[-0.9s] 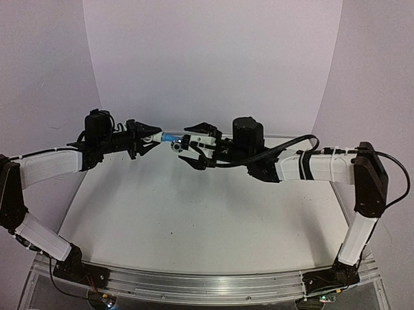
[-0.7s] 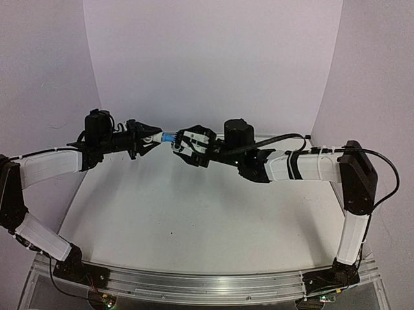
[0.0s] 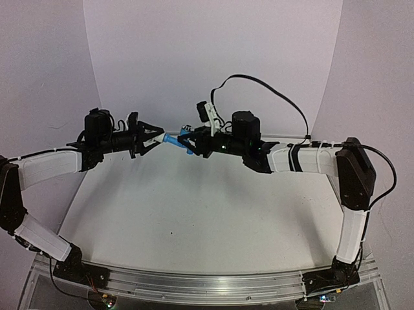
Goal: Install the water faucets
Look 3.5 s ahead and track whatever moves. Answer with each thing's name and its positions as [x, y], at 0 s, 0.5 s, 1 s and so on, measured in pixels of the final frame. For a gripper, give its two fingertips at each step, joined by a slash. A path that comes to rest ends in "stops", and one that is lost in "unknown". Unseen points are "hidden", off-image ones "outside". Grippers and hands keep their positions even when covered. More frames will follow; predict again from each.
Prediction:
blue plastic faucet: [182, 139] [184, 138] [195, 140] [237, 162] [259, 181] [257, 192] [259, 196] [259, 196]
white elbow pipe fitting: [155, 137] [156, 134] [168, 136] [220, 157] [246, 174] [244, 180] [248, 180] [248, 180]
robot's left gripper: [160, 139]/[162, 131] [161, 135]/[162, 128] [146, 133]/[150, 115] [132, 137]/[141, 119] [134, 140]/[143, 122] [137, 144]/[147, 126] [130, 133]/[141, 117] [92, 107]/[105, 92]
robot's right gripper: [180, 138]/[185, 134] [184, 131]/[185, 136] [198, 132]/[198, 139] [242, 158]/[248, 162] [259, 176]/[265, 181] [256, 187]/[265, 196] [261, 177]/[281, 189] [295, 144]/[319, 152]

